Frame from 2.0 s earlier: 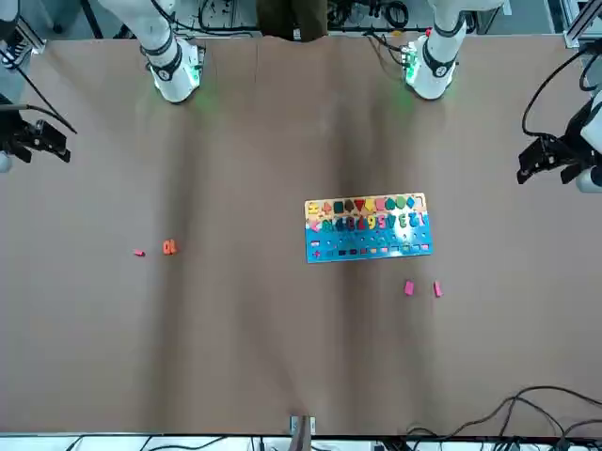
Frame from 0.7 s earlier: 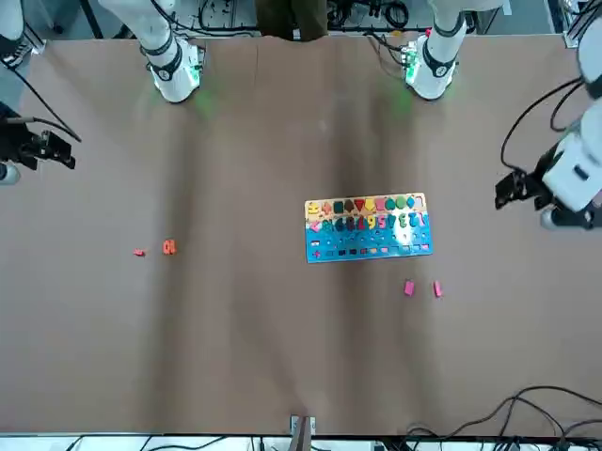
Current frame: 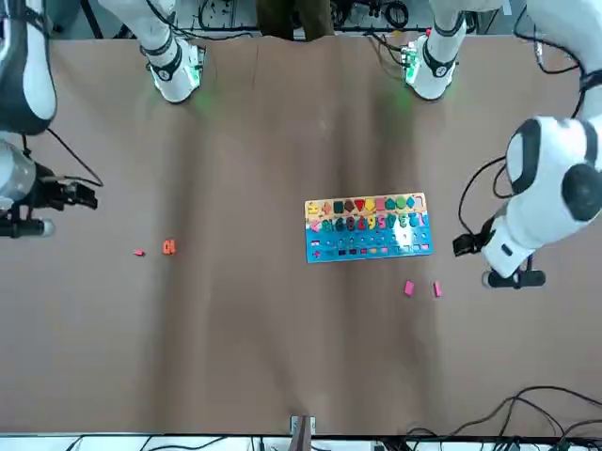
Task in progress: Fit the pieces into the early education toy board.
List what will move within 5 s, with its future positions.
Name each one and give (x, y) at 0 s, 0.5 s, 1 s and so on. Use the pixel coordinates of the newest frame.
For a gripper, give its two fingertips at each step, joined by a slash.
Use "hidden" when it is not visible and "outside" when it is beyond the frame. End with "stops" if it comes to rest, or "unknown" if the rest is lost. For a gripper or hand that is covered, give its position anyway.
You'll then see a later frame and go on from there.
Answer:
blue puzzle toy board: (368, 227) (368, 227) (368, 227) (368, 227) (368, 227) (368, 227) (366, 228) (359, 230) (349, 231) (336, 232) (323, 234)
left gripper: (96, 209)/(97, 200) (117, 221)/(117, 213) (137, 233)/(137, 225) (155, 240)/(156, 232) (164, 242)/(165, 235) (171, 245)/(172, 237) (171, 248)/(174, 241) (168, 250)/(175, 244) (165, 250)/(176, 246) stops
right gripper: (453, 247)/(456, 256) (446, 236)/(449, 244) (439, 224)/(442, 232) (433, 216)/(435, 224) (430, 217)/(432, 224) (426, 217)/(429, 224) (420, 218)/(423, 224) (413, 219)/(416, 226) (402, 221)/(405, 228) (388, 222)/(391, 229) (375, 225)/(378, 232)

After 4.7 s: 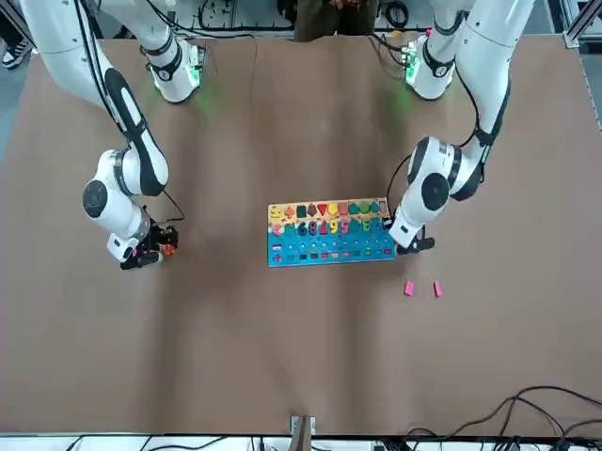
blue puzzle toy board: (330, 233) (318, 235) (308, 237) (300, 239) (293, 240) (287, 241) (282, 240) (277, 240) (273, 240) stops
orange number 10 piece: (169, 247) (169, 247) (169, 247) (169, 247) (169, 247) (167, 245) (167, 238) (173, 231) (190, 226) (206, 226) (219, 229)
left gripper: (163, 249)/(178, 246) (163, 249)/(177, 246) (163, 249)/(177, 246) (164, 249)/(176, 246) (164, 249)/(176, 246) (162, 246)/(173, 243) (161, 240)/(173, 237) (167, 232)/(179, 229) (185, 227)/(197, 225) (200, 227)/(213, 225) (213, 230)/(225, 227)
right gripper: (383, 223)/(386, 229) (370, 227)/(373, 233) (361, 229)/(364, 236) (352, 232)/(355, 239) (345, 233)/(348, 240) (339, 234)/(342, 241) (334, 234)/(337, 240) (328, 233)/(331, 240) (325, 232)/(328, 238) (336, 234)/(340, 241) (358, 239)/(362, 246)

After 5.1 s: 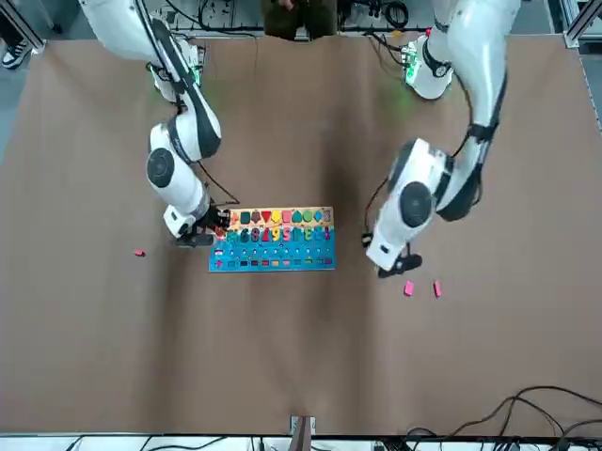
orange number 10 piece: (221, 229) (228, 233) (229, 235) stops
left gripper: (215, 230)/(228, 227) (222, 233)/(235, 231) (224, 236)/(236, 233) stops
right gripper: (362, 241)/(367, 247) (403, 264)/(412, 269) (445, 280)/(454, 284) (443, 279)/(452, 281) (434, 279)/(444, 280) (433, 282)/(444, 283) (431, 286)/(443, 287) stops

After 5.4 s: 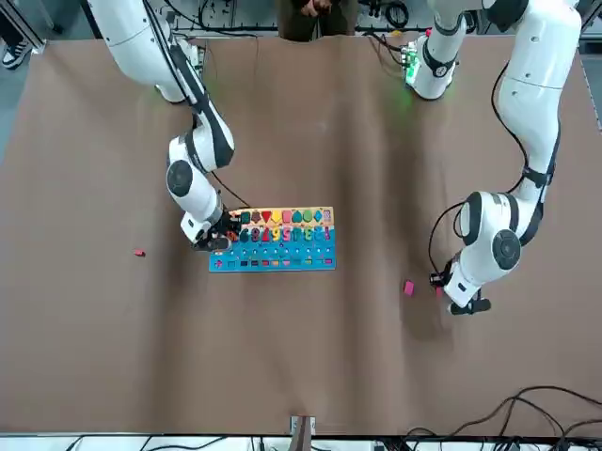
pink number 1 piece: (437, 289) (443, 283) (427, 270) (399, 253) (378, 241) hidden hidden hidden hidden hidden hidden
left gripper: (227, 236)/(239, 233) (227, 237)/(239, 234) (226, 237)/(239, 234) (225, 237)/(241, 234) (225, 237)/(240, 233) (202, 236)/(215, 234) (170, 230)/(179, 226) (137, 222)/(141, 215) (117, 223)/(120, 216) (127, 246)/(129, 240) (134, 257)/(136, 250)
right gripper: (434, 288)/(441, 288) (438, 281)/(447, 281) (423, 267)/(431, 267) (394, 250)/(403, 249) (373, 238)/(381, 237) (363, 231)/(370, 230) (346, 223)/(354, 223) (330, 221)/(337, 221) (321, 227)/(329, 227) stops

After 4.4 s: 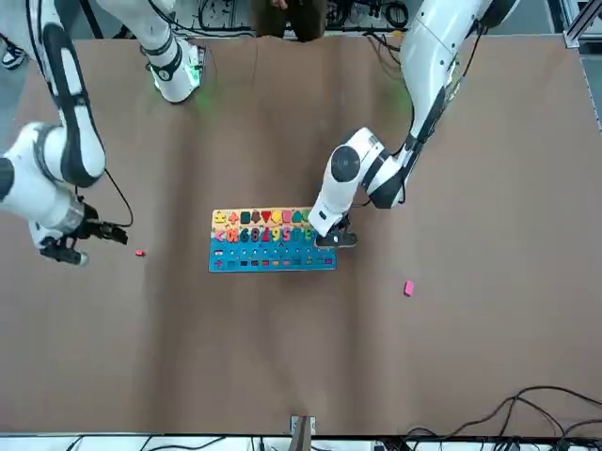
left gripper: (125, 244)/(128, 238) (133, 255)/(135, 248) (140, 259)/(143, 251) (143, 259)/(145, 250) stops

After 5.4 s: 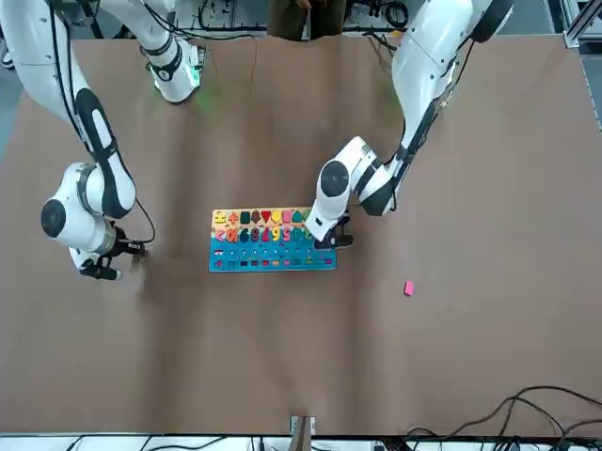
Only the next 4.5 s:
left gripper: (143, 256)/(144, 250) (144, 257)/(144, 251) (151, 259)/(152, 253) (175, 256)/(176, 250) (197, 255)/(198, 250) (209, 256)/(210, 250) (218, 256)/(219, 250) (222, 255)/(223, 249) stops
right gripper: (322, 232)/(333, 232) (329, 233)/(340, 233) (357, 255)/(367, 256) (391, 279)/(402, 282) (401, 285)/(412, 289) stops

